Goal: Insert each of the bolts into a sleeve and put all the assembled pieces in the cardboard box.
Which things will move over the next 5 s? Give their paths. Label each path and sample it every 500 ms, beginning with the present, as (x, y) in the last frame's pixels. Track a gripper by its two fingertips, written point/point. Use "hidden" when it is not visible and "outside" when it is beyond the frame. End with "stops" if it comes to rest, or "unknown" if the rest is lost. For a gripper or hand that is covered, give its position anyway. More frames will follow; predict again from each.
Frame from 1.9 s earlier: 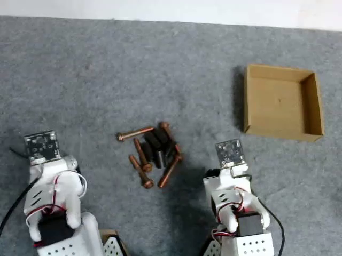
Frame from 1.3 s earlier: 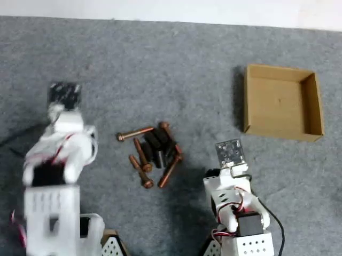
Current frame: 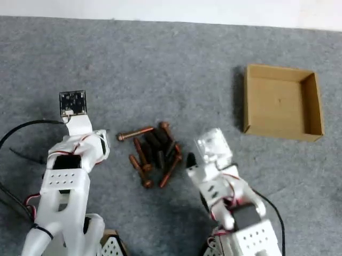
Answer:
black sleeve: (169, 150) hidden hidden hidden hidden (169, 148) (169, 148) hidden hidden hidden (183, 136)
right gripper: (191, 154)/(209, 148) (168, 152)/(184, 146) (161, 152)/(176, 146) (165, 151)/(179, 146) (170, 148)/(181, 144) (175, 141)/(182, 137) (174, 148)/(186, 143) (166, 148)/(179, 143) (164, 149)/(176, 145) (167, 149)/(177, 145) (175, 142)/(185, 139)

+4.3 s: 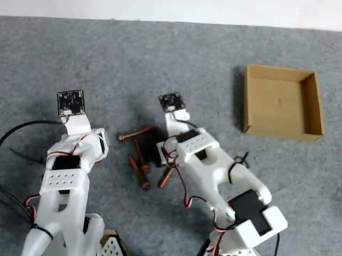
left gripper: (84, 140)/(97, 139) (84, 140)/(97, 139) (84, 140)/(97, 139) (84, 140)/(97, 139) (84, 140)/(97, 139) (84, 140)/(97, 139) (84, 140)/(97, 139) (84, 140)/(97, 139) (112, 131)/(129, 132) (149, 128)/(177, 124) (166, 133)/(189, 127)
right gripper: (165, 150)/(175, 147) (172, 145)/(182, 142) (184, 142)/(195, 139) (202, 152)/(212, 149) (200, 152)/(210, 150) (200, 147)/(210, 145) (200, 147)/(210, 144) (200, 147)/(210, 144) (201, 147)/(211, 144) (206, 145)/(216, 143) (206, 145)/(216, 143)

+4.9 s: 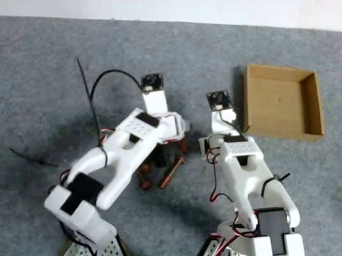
copper bolt: (177, 135) (178, 137) (173, 138) (167, 134) (162, 130) (158, 125) (147, 115) (142, 114) (145, 118) (145, 118) (136, 115)
black sleeve: hidden hidden hidden hidden hidden (190, 137) (178, 136) (170, 140) (168, 141) (163, 144) (160, 134)
left gripper: (165, 132)/(189, 126) (168, 134)/(188, 131) (168, 134)/(175, 133) (163, 130)/(170, 129) (158, 127)/(165, 126) (153, 122)/(161, 121) (141, 111)/(148, 110) (136, 110)/(143, 108) (138, 113)/(145, 111) (138, 113)/(145, 111) (130, 109)/(136, 108)
right gripper: (206, 145)/(216, 143) (206, 145)/(216, 143) (206, 145)/(216, 143) (199, 142)/(210, 139) (193, 139)/(203, 136) (184, 135)/(195, 131) (171, 135)/(181, 129) (163, 139)/(173, 132) (161, 140)/(170, 133) (156, 144)/(165, 136) (153, 135)/(163, 127)

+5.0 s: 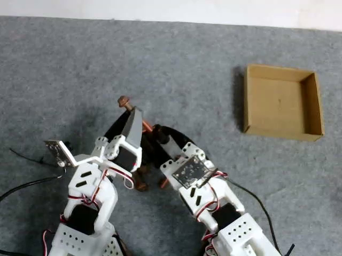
copper bolt: (136, 115) (137, 116) (139, 117) (140, 118) (143, 121) (146, 125) (148, 127) (149, 130) (155, 136) (166, 143) (184, 139)
black sleeve: (160, 134) (161, 135) (162, 136) (163, 138) (163, 145) (164, 150) (166, 148) (168, 147) (168, 148) (170, 147) (182, 137)
left gripper: (130, 109)/(136, 108) (131, 111)/(138, 109) (132, 112)/(139, 110) (134, 113)/(141, 111) (137, 115)/(144, 113) (140, 119)/(146, 117) (141, 122)/(148, 120) (143, 125)/(149, 122) (146, 131)/(153, 128) (151, 140)/(165, 136) (141, 141)/(177, 132)
right gripper: (153, 135)/(163, 127) (153, 136)/(164, 128) (154, 137)/(164, 129) (154, 139)/(164, 131) (155, 145)/(165, 137) (156, 150)/(166, 141) (159, 150)/(168, 140) (161, 149)/(170, 139) (161, 150)/(170, 139) (163, 149)/(173, 138) (174, 139)/(185, 128)

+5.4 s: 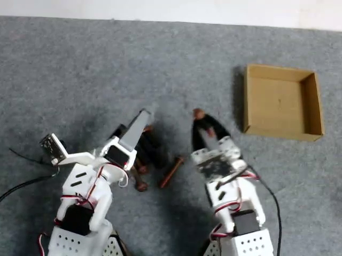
copper bolt: (205, 123) (263, 113) hidden (274, 108) (276, 110) stops
black sleeve: (204, 122) (264, 111) hidden (275, 103) stops
left gripper: (122, 126)/(145, 110) (123, 127)/(148, 114) (124, 131)/(149, 117) (124, 131)/(150, 118) (116, 126)/(141, 112) (113, 125)/(139, 110) (106, 124)/(129, 107) (92, 123)/(113, 102) (92, 123)/(113, 102) (96, 123)/(116, 103) (105, 125)/(125, 109)
right gripper: (196, 122)/(207, 115) (258, 108)/(271, 108) (286, 89)/(298, 92) (282, 80)/(301, 85) (230, 65)/(250, 66) (187, 89)/(206, 84) (157, 124)/(174, 115) (146, 153)/(161, 143) (150, 158)/(163, 151) (159, 154)/(168, 149) (168, 150)/(178, 146)

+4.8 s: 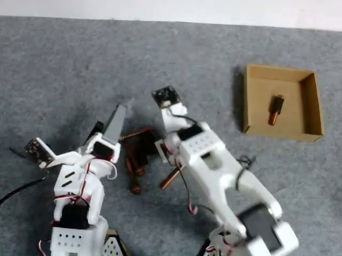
copper bolt: (135, 134) (135, 134) (135, 133) (135, 132) (134, 131) (127, 129) (124, 130) (120, 122) (126, 118) (145, 128) (146, 126)
copper bolt: (174, 174) (178, 178) (179, 180) (180, 182) (181, 183) (181, 184) (181, 184) stops
black sleeve: hidden hidden hidden hidden hidden hidden (177, 145) (177, 147) (165, 153) (160, 145) (160, 146)
black sleeve: (146, 145) (146, 145) (146, 145) (146, 145) (146, 145) (144, 148) (141, 149) (141, 149) (141, 149) hidden hidden
left gripper: (100, 123)/(121, 105) (111, 129)/(131, 115) (117, 128)/(134, 117) (123, 128)/(137, 120) (126, 128)/(137, 122) (121, 129)/(127, 124) (118, 129)/(124, 124) (114, 118)/(121, 115) (120, 116)/(127, 111) (139, 125)/(146, 121) (139, 124)/(146, 119)
right gripper: (165, 149)/(175, 145) (172, 151)/(182, 147) (172, 150)/(182, 146) (172, 149)/(182, 145) (172, 148)/(182, 143) (172, 147)/(182, 143) (171, 146)/(182, 142) (170, 149)/(182, 144) (158, 155)/(169, 148) (153, 147)/(164, 139) (154, 148)/(164, 139)

